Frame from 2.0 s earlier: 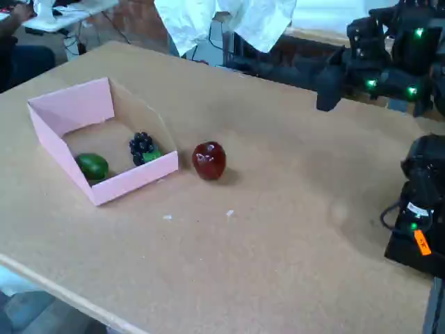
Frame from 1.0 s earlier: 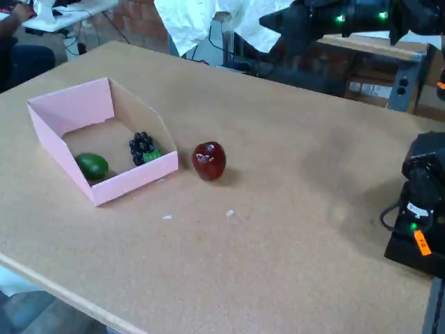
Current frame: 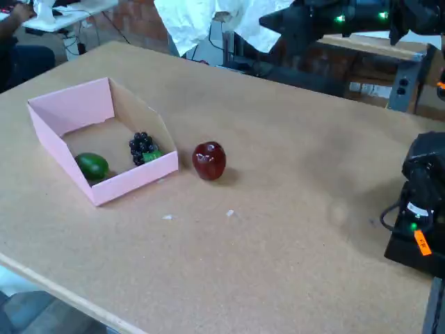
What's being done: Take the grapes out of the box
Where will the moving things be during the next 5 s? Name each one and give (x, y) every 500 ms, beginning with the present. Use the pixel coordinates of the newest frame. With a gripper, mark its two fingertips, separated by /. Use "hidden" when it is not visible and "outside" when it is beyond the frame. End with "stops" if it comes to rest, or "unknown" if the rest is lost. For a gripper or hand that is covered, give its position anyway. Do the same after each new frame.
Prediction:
gripper: (257, 22)/(257, 22) (257, 23)/(257, 23) (257, 22)/(257, 22) (253, 28)/(253, 28) (236, 36)/(236, 36) (198, 39)/(198, 39) (165, 45)/(165, 45) (135, 52)/(135, 52) (135, 64)/(135, 64) (154, 65)/(154, 65) (159, 90)/(159, 90)

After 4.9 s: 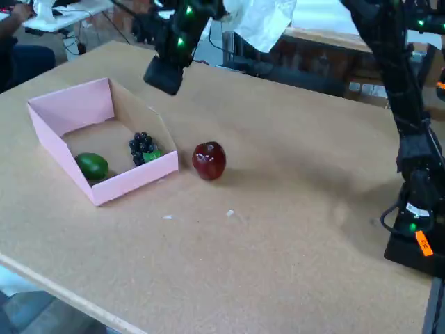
gripper: (160, 86)/(160, 86) (149, 90)/(149, 90) (149, 104)/(149, 104) (150, 114)/(151, 114) (148, 121)/(152, 114) (151, 139)/(154, 131) (141, 132)/(145, 124) (141, 132)/(145, 123) (141, 141)/(145, 132) (140, 146)/(144, 137) (141, 149)/(146, 140)

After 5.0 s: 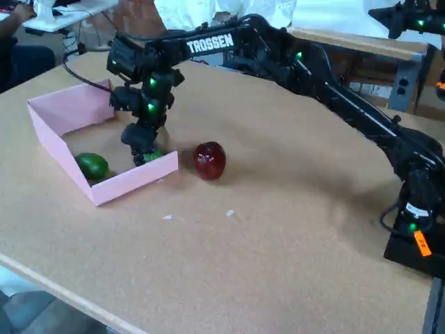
dark grape bunch with green leaf: (145, 151) (147, 152) (132, 128) (133, 104) (131, 89) (135, 84) (143, 85) (150, 86) (168, 91) (191, 111) (197, 137)
gripper: (141, 149)/(146, 140) (150, 150)/(151, 149) (135, 112)/(135, 112) (134, 85)/(134, 85) (138, 74)/(138, 74) (142, 49)/(142, 49) (148, 61)/(148, 61) (157, 46)/(157, 46) (162, 72)/(162, 71) (198, 93)/(198, 93) (199, 108)/(199, 108)

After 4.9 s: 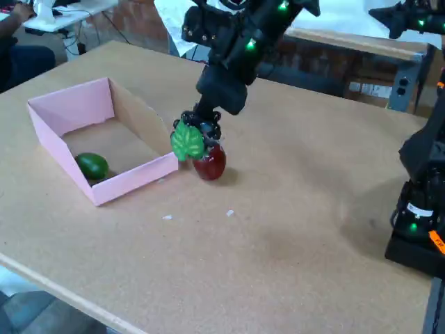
dark grape bunch with green leaf: (196, 135) (200, 144) (204, 172) (208, 234) stops
gripper: (199, 108)/(199, 108) (200, 109)/(200, 109) (207, 117)/(209, 109) (207, 117)/(210, 109) (207, 117)/(209, 109) (208, 113)/(208, 112) (207, 113)/(207, 113) (207, 113)/(207, 113) (218, 127)/(218, 127) (225, 160)/(225, 160) (227, 183)/(227, 183)

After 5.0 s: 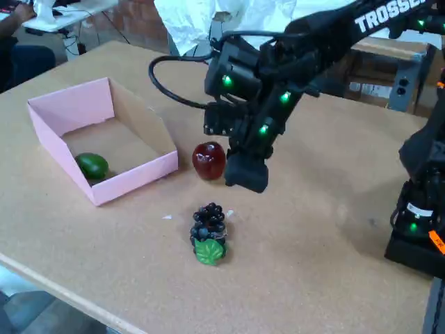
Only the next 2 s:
gripper: (227, 183)/(227, 183) (225, 211)/(225, 211) (215, 213)/(215, 213) stops

